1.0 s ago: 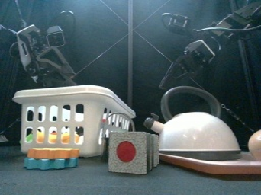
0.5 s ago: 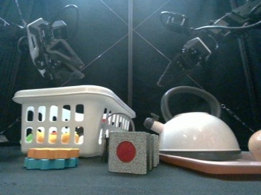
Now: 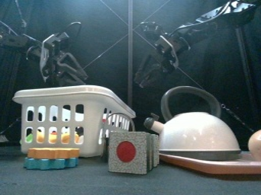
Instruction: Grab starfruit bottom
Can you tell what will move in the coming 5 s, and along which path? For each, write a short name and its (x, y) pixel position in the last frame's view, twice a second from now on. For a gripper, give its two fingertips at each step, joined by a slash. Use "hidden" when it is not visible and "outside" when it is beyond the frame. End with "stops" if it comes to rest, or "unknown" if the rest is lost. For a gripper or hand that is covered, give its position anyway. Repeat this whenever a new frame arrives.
robot's left gripper: (80, 83)/(82, 72) (66, 98)/(70, 90) (54, 93)/(59, 86) (32, 103)/(45, 100) (28, 107)/(42, 105) (46, 103)/(50, 102) (47, 110)/(51, 111) (49, 125)/(54, 125) (50, 134)/(55, 134) (47, 139)/(52, 139) (49, 135)/(54, 135)
robot's right gripper: (138, 76)/(144, 83) (136, 79)/(143, 86) (136, 81)/(143, 88) (137, 84)/(144, 90) (134, 81)/(142, 88) (130, 84)/(139, 91) (131, 87)/(140, 94) (132, 88)/(141, 95) (132, 89)/(141, 96) stops

